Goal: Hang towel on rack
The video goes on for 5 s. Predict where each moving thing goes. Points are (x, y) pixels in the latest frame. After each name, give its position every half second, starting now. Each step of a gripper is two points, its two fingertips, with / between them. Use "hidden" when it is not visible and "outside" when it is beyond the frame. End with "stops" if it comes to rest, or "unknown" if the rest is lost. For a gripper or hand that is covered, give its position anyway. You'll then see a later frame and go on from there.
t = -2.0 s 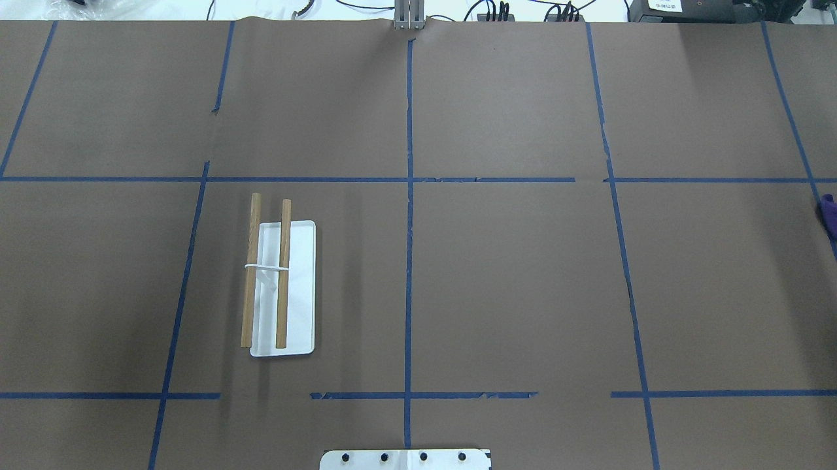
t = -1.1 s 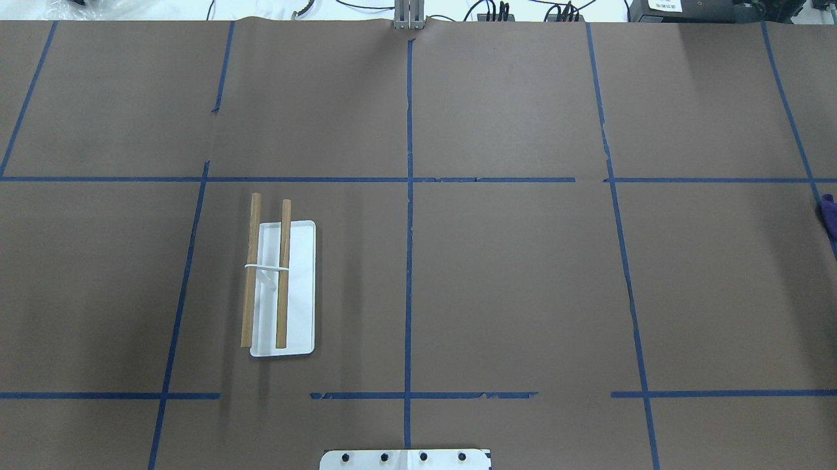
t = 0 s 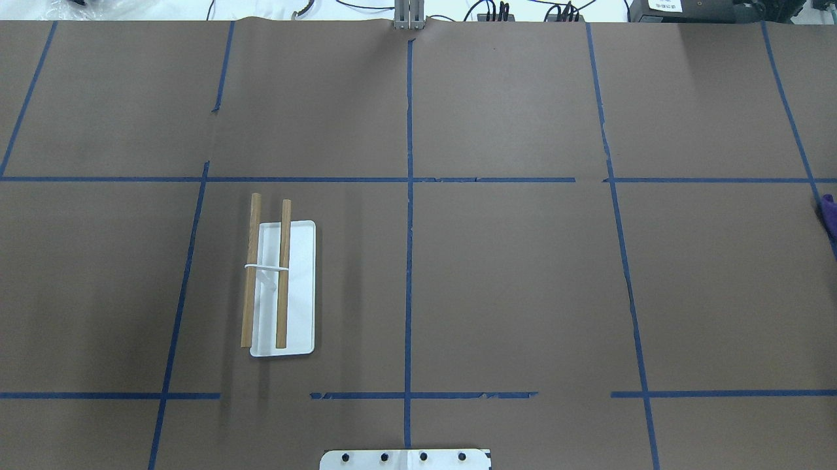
purple towel: (832, 217) (832, 217) (831, 216) (828, 210) (821, 174) (814, 138) (662, 95) (530, 108) (456, 142) (435, 150) (430, 151)
robot's left gripper: outside outside outside outside outside outside outside (126, 97)/(171, 93) (286, 138)/(327, 113) (361, 149)/(399, 108) (379, 149)/(414, 107)
robot's right gripper: outside outside outside outside outside (819, 126)/(822, 124) (665, 87)/(669, 86) (525, 99)/(530, 98) (458, 136)/(463, 135) (437, 144)/(442, 142) (435, 144)/(440, 142)

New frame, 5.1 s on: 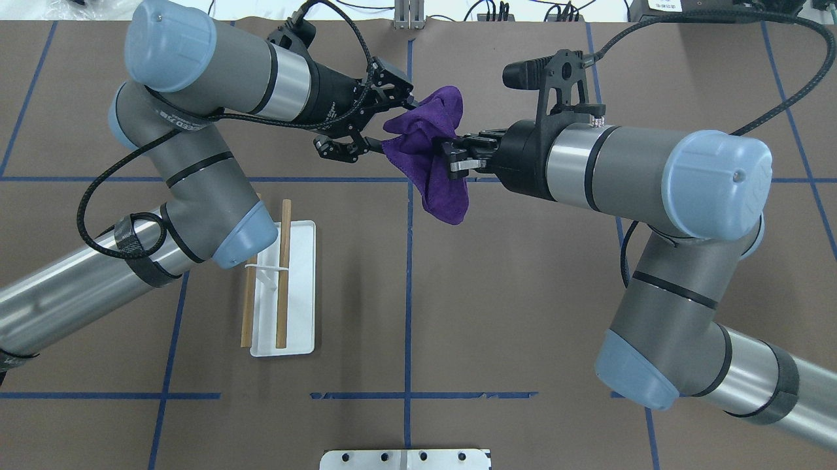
purple towel: (429, 151) (430, 154) (424, 163) (409, 168) (390, 171) (388, 164) (382, 144) (374, 149) (359, 207) (340, 264) (314, 265)
robot's left gripper: (386, 148)/(417, 111) (410, 134)/(415, 129) (412, 131)/(413, 130) (411, 128)/(411, 127) (404, 115)/(405, 114) (402, 105)/(403, 103) (387, 63)/(388, 62) (366, 67)/(367, 65) (345, 141)/(347, 140) (322, 214)/(323, 213) (263, 205)/(265, 204)
robot's right gripper: (435, 144)/(440, 142) (435, 144)/(440, 142) (430, 151)/(436, 149) (424, 172)/(470, 157) (527, 159)/(583, 149) (657, 175)/(710, 159) (799, 186)/outside outside outside outside outside

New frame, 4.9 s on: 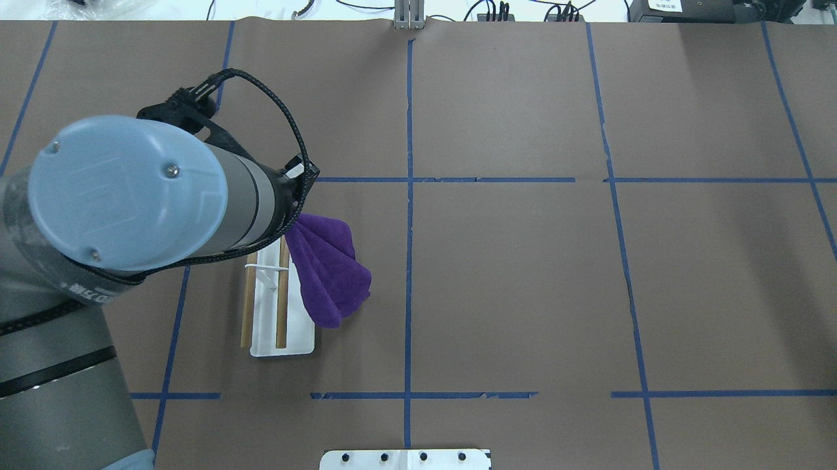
purple towel: (326, 266) (286, 262) (271, 261) (265, 268) (274, 272) (284, 273) stops
robot's left gripper: (284, 208)/(285, 206) (218, 209)/(219, 208) (177, 233)/(178, 232) (165, 274)/(166, 273) (157, 294)/(166, 288) (132, 304)/(184, 276) (115, 283)/(184, 259) (111, 221)/(184, 216) (35, 133)/(105, 141) outside outside

